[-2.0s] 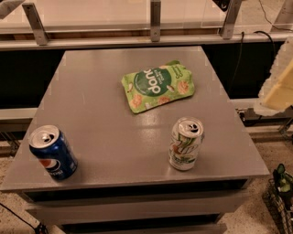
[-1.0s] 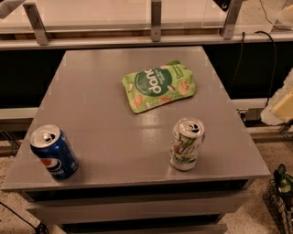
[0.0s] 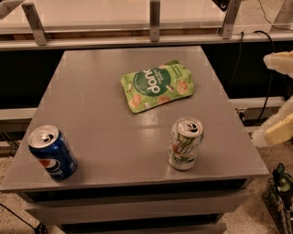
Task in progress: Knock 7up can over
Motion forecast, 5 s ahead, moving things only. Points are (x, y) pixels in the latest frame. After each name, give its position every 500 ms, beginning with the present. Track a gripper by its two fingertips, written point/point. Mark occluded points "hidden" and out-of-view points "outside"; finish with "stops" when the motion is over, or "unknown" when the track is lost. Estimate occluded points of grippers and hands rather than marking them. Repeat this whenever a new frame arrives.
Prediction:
white 7up can: (186, 144) (186, 144) (186, 144) (186, 144) (186, 144) (186, 144) (186, 144) (186, 144) (186, 144) (181, 143) (171, 148)
robot gripper: (254, 140)/(266, 60) (255, 144)/(266, 64) (256, 154)/(260, 75) (251, 162)/(250, 85) (236, 169)/(235, 95) (227, 175)/(226, 103) (215, 180)/(213, 108) (206, 181)/(202, 110) (192, 171)/(190, 113) (176, 160)/(181, 129) (166, 165)/(171, 135)

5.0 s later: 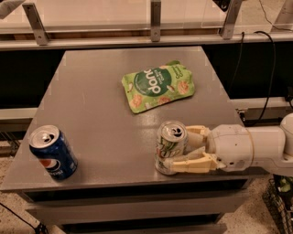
white 7up can: (171, 148) (176, 135) (180, 119) (185, 112) (198, 124) (219, 136) (240, 136) (238, 136) (228, 138) (219, 142) (210, 144)
robot gripper: (166, 165)/(171, 135) (170, 152)/(175, 122) (179, 139)/(178, 107) (187, 133)/(181, 100) (205, 144)/(193, 111) (226, 153)/(210, 121) (242, 153)/(228, 122) (240, 152)/(226, 122) (231, 155)/(218, 125) (222, 158)/(209, 128) (214, 159)/(201, 130)

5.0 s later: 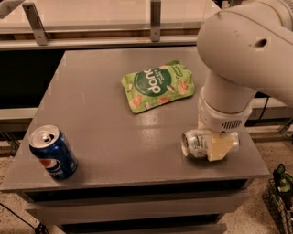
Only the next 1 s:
robot gripper: (214, 159)/(201, 130) (215, 165)/(198, 124) (223, 179)/(193, 107)

